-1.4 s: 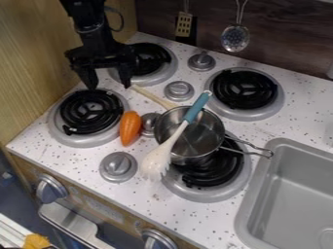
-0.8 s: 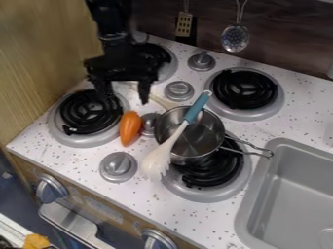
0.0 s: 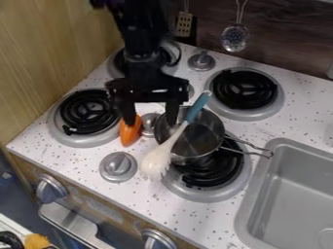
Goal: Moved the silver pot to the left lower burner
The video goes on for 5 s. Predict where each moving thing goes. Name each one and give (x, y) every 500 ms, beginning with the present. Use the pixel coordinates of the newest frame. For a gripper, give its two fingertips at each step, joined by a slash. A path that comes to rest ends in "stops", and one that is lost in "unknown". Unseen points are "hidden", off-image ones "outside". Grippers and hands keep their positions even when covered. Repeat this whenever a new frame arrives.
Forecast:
silver pot: (191, 136) (191, 136) (191, 136) (191, 136) (191, 136) (191, 136) (191, 136) (190, 133) (192, 133) (191, 130) (180, 115)
white pasta spoon with teal handle: (172, 139) (172, 139) (172, 139) (172, 139) (173, 140) (174, 141) (174, 141) (174, 140) (178, 139) (178, 137) (169, 123)
black robot gripper: (130, 125)/(172, 125) (127, 131)/(169, 130) (129, 131)/(170, 130) (132, 133)/(173, 133) (132, 135)/(172, 135) (133, 138)/(171, 138) (136, 139)/(164, 142) (148, 143)/(162, 143) (153, 145)/(163, 142) (151, 142)/(161, 139) (142, 130)/(151, 126)

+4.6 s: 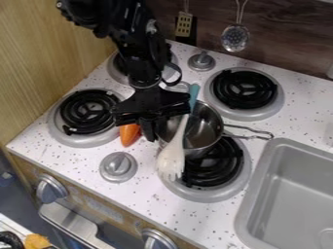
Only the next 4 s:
silver pot: (191, 129) (176, 111) (149, 94) (125, 89) (109, 90) (99, 93) (95, 97) (93, 98) (93, 99)
white pasta spoon with teal handle: (178, 136) (165, 119) (141, 101) (118, 97) (101, 98) (91, 101) (87, 103) (85, 104) (84, 106)
black robot gripper: (151, 141)/(161, 138) (138, 127)/(147, 122) (113, 111)/(122, 106) (91, 107)/(99, 101) (78, 110)/(86, 103) (69, 115)/(76, 107) (66, 119)/(72, 110) stops

